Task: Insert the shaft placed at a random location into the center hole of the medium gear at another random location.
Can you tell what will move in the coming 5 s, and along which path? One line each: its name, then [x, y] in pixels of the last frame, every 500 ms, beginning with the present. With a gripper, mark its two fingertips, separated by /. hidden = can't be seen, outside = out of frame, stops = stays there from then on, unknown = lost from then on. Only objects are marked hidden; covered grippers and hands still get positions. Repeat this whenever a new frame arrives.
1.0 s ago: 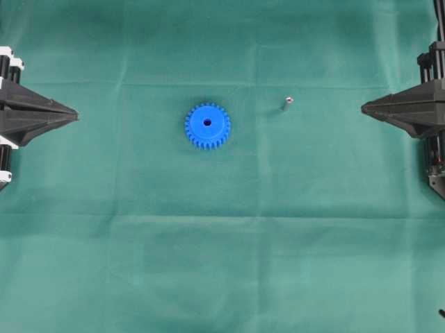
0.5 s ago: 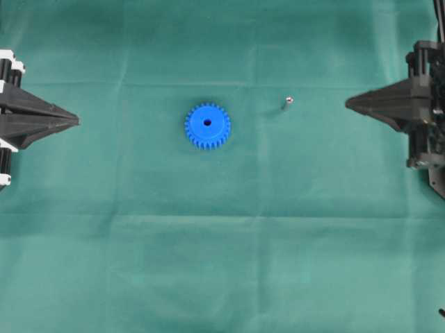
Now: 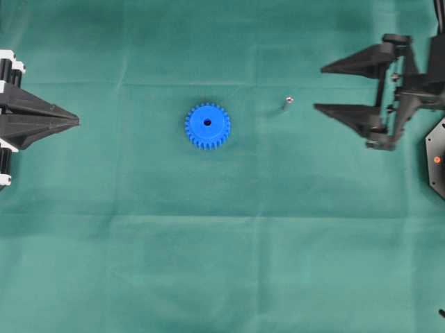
small metal shaft: [287, 104] [287, 104] [287, 104] [287, 104] [287, 102] [285, 92] [283, 89] [255, 94] [209, 105] [204, 109] [206, 115]
robot's right gripper: [310, 109]/[318, 64] [288, 106]/[297, 70] [278, 111]/[287, 77] [279, 107]/[286, 84] [282, 99]/[284, 94] [282, 85]/[283, 80] [283, 82]/[284, 76] [247, 88]/[248, 83] [200, 101]/[201, 95] [195, 103]/[196, 97] [197, 110]/[198, 105]

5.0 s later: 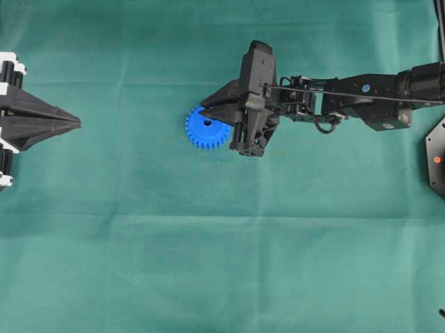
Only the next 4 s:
robot's right gripper: [197, 110]/[198, 105] [195, 110]/[196, 104] [195, 107]/[196, 101] [196, 111]/[197, 105] [197, 115]/[198, 110] [196, 119]/[197, 113] [197, 120]/[198, 115] [197, 123]/[198, 113] [193, 128]/[199, 97]

